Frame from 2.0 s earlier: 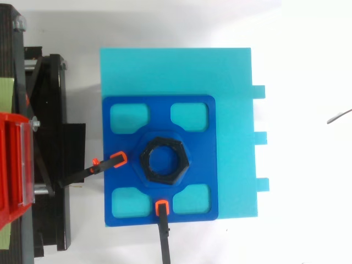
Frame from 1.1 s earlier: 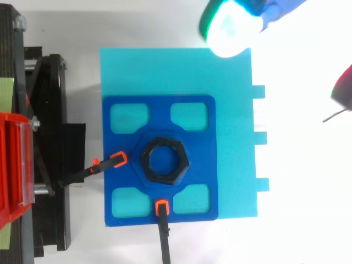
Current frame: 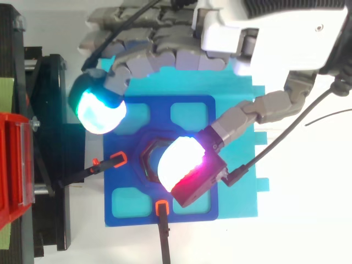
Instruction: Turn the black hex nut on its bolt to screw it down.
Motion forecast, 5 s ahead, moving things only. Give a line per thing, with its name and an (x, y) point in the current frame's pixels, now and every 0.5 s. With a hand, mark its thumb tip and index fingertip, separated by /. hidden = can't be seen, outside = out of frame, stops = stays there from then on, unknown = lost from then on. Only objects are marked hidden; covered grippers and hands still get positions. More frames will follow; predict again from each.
five-fingered robot hand: (169, 180)/(98, 122) (171, 216)/(114, 161) (161, 220)/(118, 167) (156, 220)/(122, 169) (154, 217)/(127, 169) (152, 213)/(130, 166) (152, 196)/(134, 149) (154, 171)/(141, 124) (141, 199)/(123, 141) (127, 263)/(105, 201) (131, 263)/(107, 211)

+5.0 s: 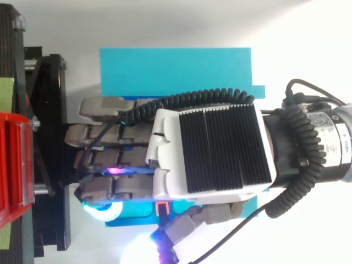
five-fingered robot hand: (131, 263)/(107, 211) (134, 259)/(123, 199) (135, 235)/(129, 177) (143, 206)/(135, 153) (145, 196)/(136, 141) (133, 237)/(106, 176) (134, 261)/(92, 197) (140, 263)/(97, 199) (146, 262)/(112, 205) (149, 246)/(123, 195) (150, 223)/(128, 171)

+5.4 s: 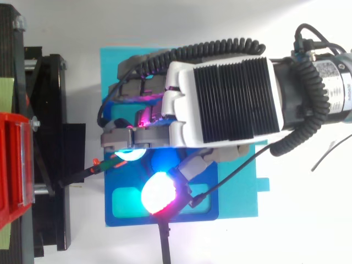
five-fingered robot hand: (151, 203)/(132, 152) (146, 223)/(106, 167) (141, 242)/(80, 183) (144, 244)/(87, 186) (152, 236)/(117, 180) (156, 224)/(128, 171) (160, 198)/(138, 147) (159, 192)/(139, 138) (149, 223)/(125, 166) (142, 261)/(112, 202) (148, 263)/(122, 205)

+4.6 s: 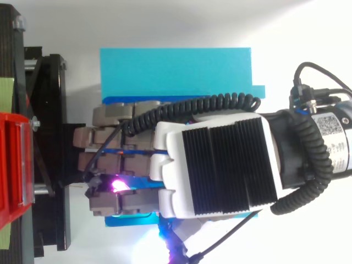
five-fingered robot hand: (144, 263)/(114, 205) (149, 262)/(124, 205) (150, 248)/(131, 191) (152, 235)/(131, 178) (154, 222)/(131, 166) (153, 220)/(123, 163) (141, 251)/(99, 194) (140, 262)/(99, 211) (149, 249)/(119, 194) (154, 229)/(130, 175) (157, 214)/(132, 160)

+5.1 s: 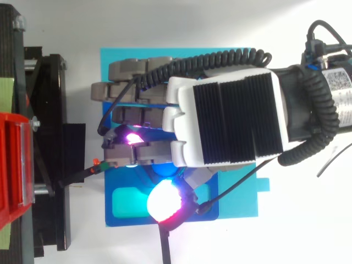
five-fingered robot hand: (157, 211)/(132, 157) (164, 188)/(141, 136) (159, 201)/(127, 144) (147, 236)/(91, 170) (147, 244)/(98, 181) (151, 246)/(115, 188) (155, 243)/(129, 191) (159, 225)/(129, 175) (164, 203)/(136, 153) (163, 202)/(132, 145) (157, 222)/(116, 159)

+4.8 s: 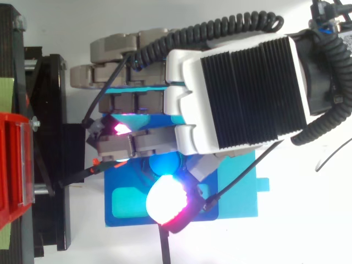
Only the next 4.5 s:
five-fingered robot hand: (158, 213)/(120, 152) (155, 235)/(110, 170) (154, 253)/(106, 186) (159, 259)/(119, 196) (159, 254)/(123, 196) (158, 250)/(127, 196) (159, 233)/(126, 182) (162, 219)/(126, 170) (165, 206)/(125, 165) (166, 207)/(125, 164)

